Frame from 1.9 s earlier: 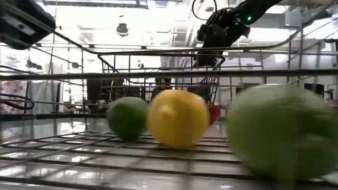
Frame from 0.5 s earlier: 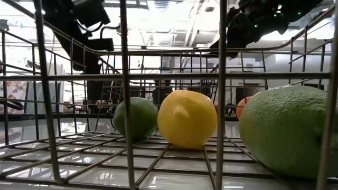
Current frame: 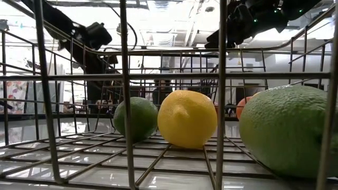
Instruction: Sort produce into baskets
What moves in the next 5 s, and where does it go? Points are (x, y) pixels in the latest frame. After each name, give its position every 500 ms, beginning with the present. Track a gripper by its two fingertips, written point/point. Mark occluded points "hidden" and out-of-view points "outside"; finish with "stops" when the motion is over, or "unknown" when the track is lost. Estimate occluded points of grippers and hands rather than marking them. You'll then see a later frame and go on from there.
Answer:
robot's left gripper: (114, 95)/(114, 95) (121, 107)/(124, 108) (125, 106)/(132, 107) (128, 113)/(134, 114) (128, 102)/(131, 102) (143, 56)/(143, 52) (139, 70)/(139, 63) (124, 82)/(126, 80) (117, 96)/(118, 95) (124, 112)/(125, 113) (124, 120)/(125, 121)

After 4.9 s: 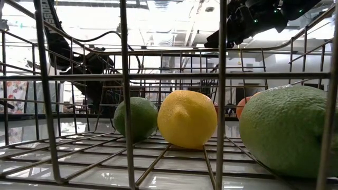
purple sweet potato: hidden hidden hidden (149, 45) (146, 77) (143, 102) stops
robot's left gripper: (124, 120)/(125, 122) (123, 111)/(124, 112) (129, 66)/(130, 66) (142, 58)/(141, 56) (155, 64)/(154, 60) (153, 62)/(154, 59) (159, 32)/(161, 29) (157, 43)/(160, 41) (157, 42)/(160, 40) (157, 44)/(160, 41) (156, 46)/(159, 44)
robot's right gripper: (206, 40)/(204, 47) (206, 40)/(204, 47) (206, 40)/(204, 47) (204, 35)/(202, 42) (204, 35)/(202, 43) (204, 35)/(202, 43) (203, 37)/(202, 44) (199, 42)/(200, 50) (199, 42)/(200, 49) (199, 42)/(200, 49) (231, 63)/(233, 69)

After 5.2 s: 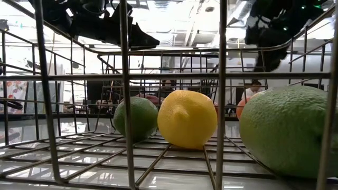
orange: (249, 110) (249, 110) (249, 110) (246, 104) (240, 95) (229, 56) (206, 40) hidden (230, 49) (184, 84) (217, 104)
robot's left gripper: (156, 46)/(159, 44) (157, 44)/(160, 42) (156, 50)/(159, 48) (155, 54)/(157, 53) (154, 56)/(156, 56) (150, 53)/(151, 53) (146, 49)/(147, 48) (145, 51)/(146, 50) stops
robot's right gripper: (249, 77)/(250, 82) (264, 93)/(262, 96) (266, 87)/(252, 90) (265, 111)/(239, 106) (258, 111)/(236, 106) (232, 54)/(219, 55) (207, 38)/(196, 41) outside outside (227, 42)/(216, 58) (223, 100)/(223, 101)

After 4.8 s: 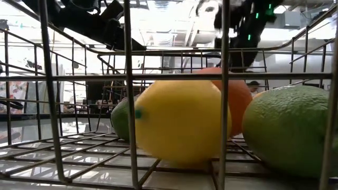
red tomato: hidden hidden hidden hidden hidden hidden (256, 24) (262, 66) stops
robot's left gripper: (145, 52)/(146, 51) (144, 54)/(145, 53) (142, 58)/(143, 57) (141, 59)/(142, 59) (141, 59)/(142, 59) (143, 57)/(144, 55) (143, 57)/(144, 55) (142, 59)/(143, 57) (141, 61)/(141, 59) stops
robot's right gripper: (228, 84)/(227, 87) (215, 102)/(211, 103) (209, 112)/(205, 112) (209, 109)/(205, 111) (236, 64)/(232, 79) outside outside/(234, 37) (312, 82)/(314, 87) (336, 102)/outside (337, 118)/outside outside

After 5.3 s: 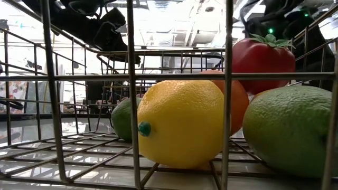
red tomato: hidden (276, 27) (238, 6) (197, 30) (157, 66) (117, 103) (109, 110) stops
green lime: (133, 119) (133, 119) (133, 119) (136, 118) (141, 118) (145, 118) stops
robot's left gripper: (140, 63)/(140, 60) (140, 63)/(140, 61) (142, 55)/(141, 51) (138, 33)/(134, 24) (136, 36)/(133, 28) (136, 39)/(133, 31) (135, 41)/(132, 33) stops
robot's right gripper: outside (266, 51)/(275, 65) outside/(219, 5) outside/(203, 10) (275, 45)/(268, 48) outside outside outside outside outside outside

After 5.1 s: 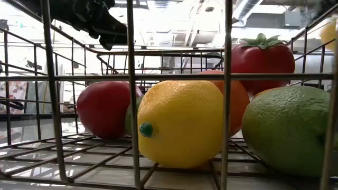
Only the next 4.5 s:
red tomato: (110, 110) (101, 107) (92, 105) (84, 102) (83, 103) stops
yellow lemon: (332, 36) (265, 63) (198, 89) (145, 111) stops
robot's right gripper: outside outside/(255, 1) (287, 38)/(280, 48) (310, 92)/(303, 85) (326, 96)/(304, 90) (333, 104)/(309, 97) (322, 112)/(301, 105) (335, 116)/(310, 110) (322, 112)/(302, 107) (288, 83)/(290, 85)

